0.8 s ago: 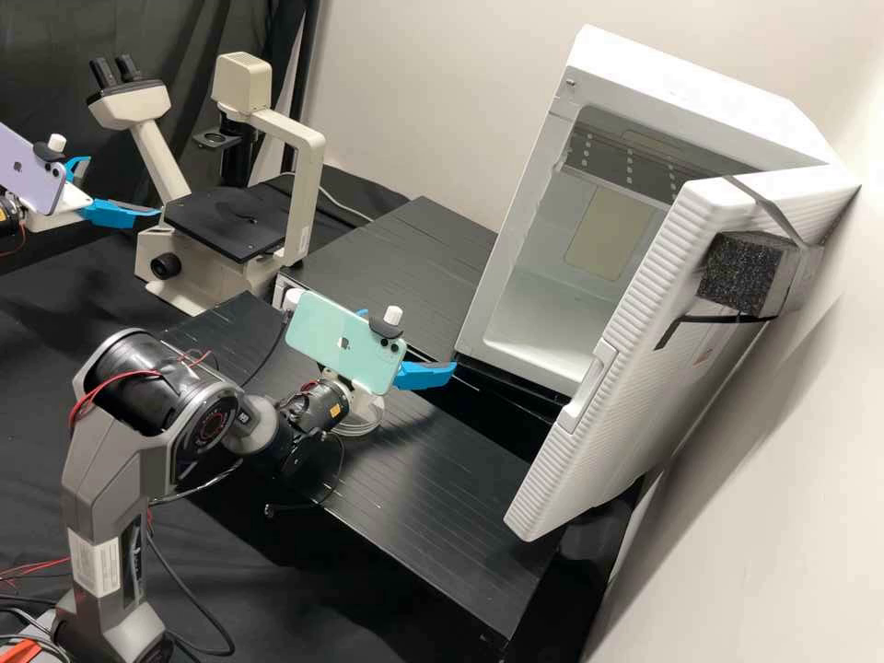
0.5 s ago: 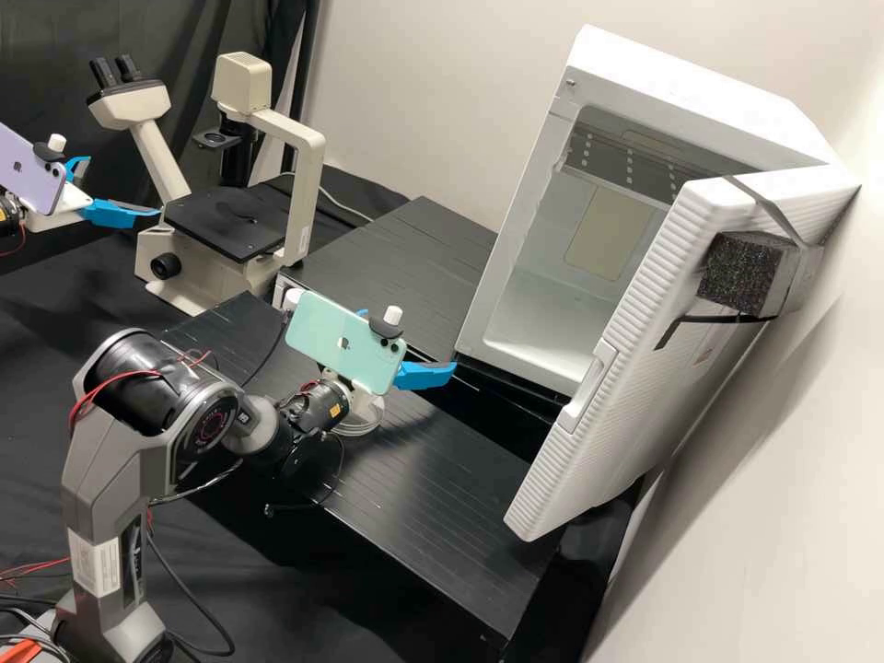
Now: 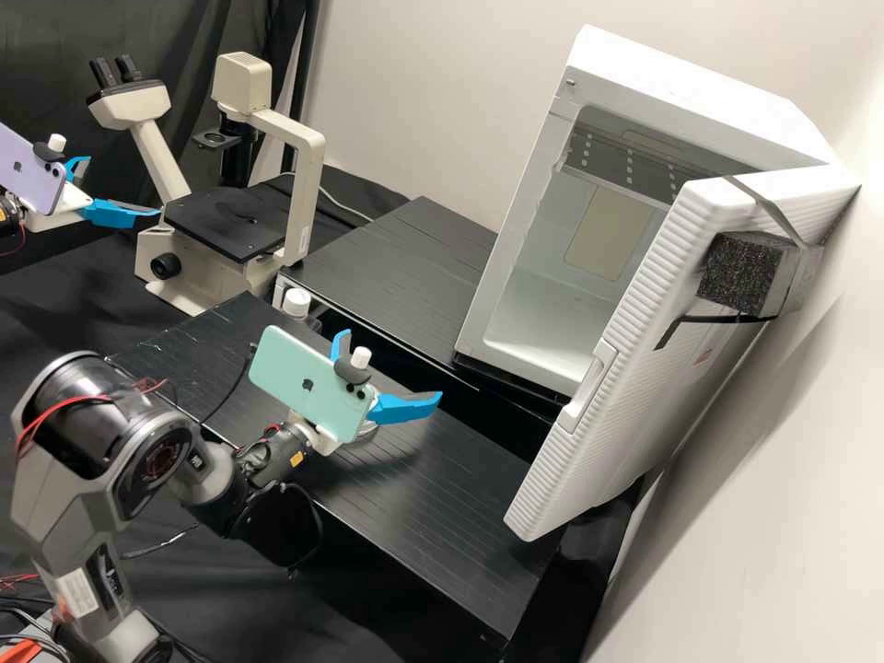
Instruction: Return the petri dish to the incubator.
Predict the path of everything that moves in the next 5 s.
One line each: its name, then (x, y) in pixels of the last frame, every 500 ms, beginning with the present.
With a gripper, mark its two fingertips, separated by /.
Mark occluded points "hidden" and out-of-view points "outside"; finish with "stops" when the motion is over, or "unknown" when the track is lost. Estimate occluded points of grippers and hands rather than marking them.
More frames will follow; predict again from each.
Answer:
clear petri dish: (349, 406) (349, 406) (349, 406) (349, 406) (349, 406) (354, 406) (356, 407) (402, 434) (511, 401) (568, 356) (566, 348)
robot's right gripper: (434, 398)/(348, 338) (403, 431)/(316, 366) (394, 440)/(310, 375) (398, 441)/(313, 382) (393, 434)/(322, 385) (391, 432)/(320, 384) (390, 432)/(319, 384) (434, 458)/(366, 400) (545, 432)/(479, 369) (606, 389)/(539, 327) (621, 373)/(555, 316)

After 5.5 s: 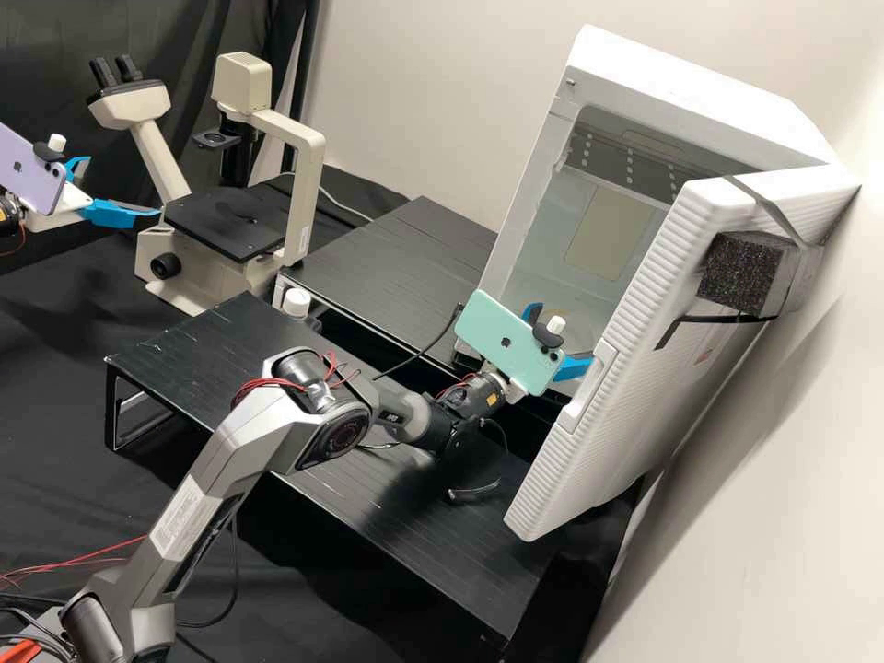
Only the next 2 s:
robot's right gripper: (600, 359)/(537, 308) (609, 360)/(546, 309) (617, 374)/(543, 311) (612, 372)/(537, 310) (603, 384)/(529, 320)

